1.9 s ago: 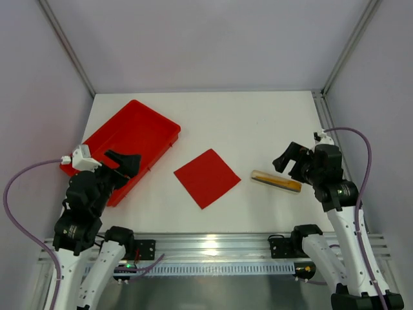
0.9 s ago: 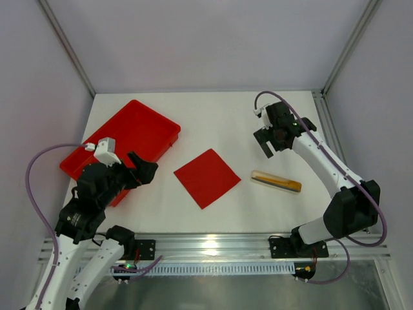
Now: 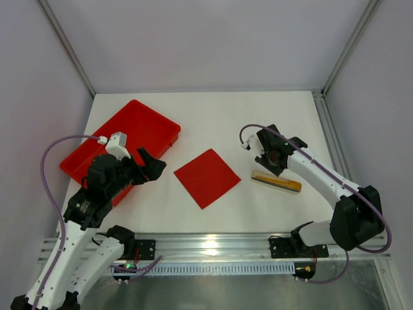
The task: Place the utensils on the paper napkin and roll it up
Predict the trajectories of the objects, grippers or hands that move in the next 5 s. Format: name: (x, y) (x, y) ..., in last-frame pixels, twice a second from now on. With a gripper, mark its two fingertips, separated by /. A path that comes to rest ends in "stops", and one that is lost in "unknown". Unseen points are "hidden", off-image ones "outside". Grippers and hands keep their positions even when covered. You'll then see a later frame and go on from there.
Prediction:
robot's left gripper: (146, 167)/(165, 163) (159, 164)/(175, 163) (206, 156)/(223, 163) (252, 169)/(257, 177) (272, 168)/(273, 175) (262, 173)/(264, 178) (234, 121)/(245, 130) (185, 94)/(203, 96) (184, 99)/(202, 100) stops
robot's right gripper: (278, 171)/(282, 165) (278, 147)/(298, 144) (289, 150)/(313, 160) (301, 148)/(323, 161) (298, 153)/(320, 166) (304, 156)/(324, 169) (288, 165)/(305, 182) (282, 176)/(286, 183) (279, 174)/(282, 181) stops

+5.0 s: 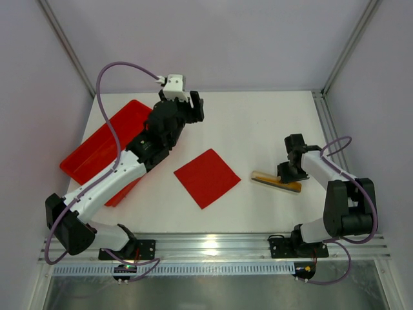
dark chopsticks: (275, 185) (275, 185) (276, 184) (276, 184) (276, 184) (277, 183) (278, 181) (278, 180) stops

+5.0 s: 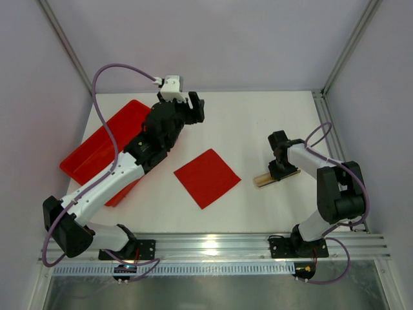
orange spoon: (279, 176) (279, 176) (279, 176) (279, 177) (279, 177) (278, 175) (277, 173) (264, 154) (221, 155) (208, 158) (210, 162)
robot's left gripper: (185, 100)/(203, 101) (185, 100)/(203, 101) (185, 100)/(203, 101) (185, 101)/(204, 102) (185, 101)/(204, 102) (185, 101)/(204, 102) (185, 101)/(204, 102) (181, 105)/(199, 104) (143, 118)/(162, 111) (131, 126)/(150, 119) (134, 127)/(153, 121)
robot's right gripper: (274, 177)/(275, 179) (275, 174)/(276, 176) (275, 174)/(276, 177) (275, 175)/(276, 178) (275, 178)/(277, 181) (275, 177)/(276, 179) (275, 175)/(275, 175) (267, 158)/(267, 158) (221, 155)/(221, 155) (208, 162)/(208, 162) (212, 163)/(213, 163)

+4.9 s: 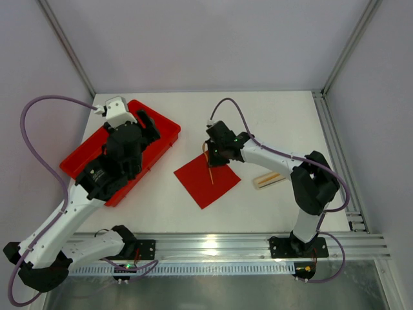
orange spoon: (208, 163) (214, 160) hidden hidden hidden hidden hidden hidden hidden hidden (197, 170)
robot's right gripper: (209, 166)/(210, 166) (217, 163)/(217, 163) (207, 171)/(207, 170) (208, 171)/(208, 170) (206, 170)/(206, 169) (204, 172)/(204, 172) (203, 168)/(203, 168) (203, 168)/(203, 168) (203, 168)/(203, 168) (202, 171)/(202, 167) (203, 172)/(204, 164)

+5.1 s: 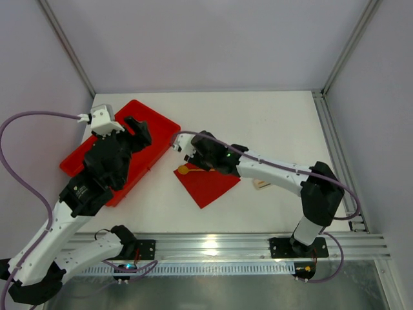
orange fork: (278, 174) (278, 174) (278, 174) (278, 174) (278, 174) (278, 173) (275, 166) (272, 160) (263, 152) (241, 145) hidden
robot's left gripper: (127, 127)/(145, 122) (134, 128)/(152, 123) (141, 128)/(158, 123) (143, 128)/(160, 124) (143, 128)/(160, 124) (144, 128)/(161, 124) (144, 128)/(161, 124) (144, 128)/(161, 124) (137, 136)/(155, 131) (105, 145)/(127, 138) (103, 146)/(126, 140)
robot's right gripper: (202, 160)/(206, 152) (255, 142)/(259, 142) (284, 174)/(288, 178) (280, 173)/(283, 176) (279, 172)/(282, 175) (278, 173)/(281, 176) (279, 175)/(281, 177) (284, 169)/(285, 170) (261, 143)/(261, 143) (239, 141)/(240, 140) (211, 150)/(212, 150)

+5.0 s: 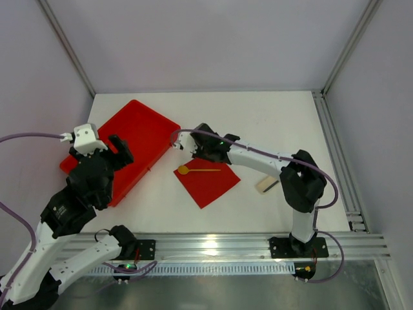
robot's right gripper: (210, 152)/(210, 151) (200, 166)/(200, 165) (197, 170)/(197, 170) (198, 171)/(198, 170) (199, 171)/(199, 170) (199, 173)/(199, 166) (202, 176)/(204, 167) (206, 177)/(209, 167) (204, 177)/(206, 167) (204, 180)/(206, 170) (204, 181)/(207, 172)

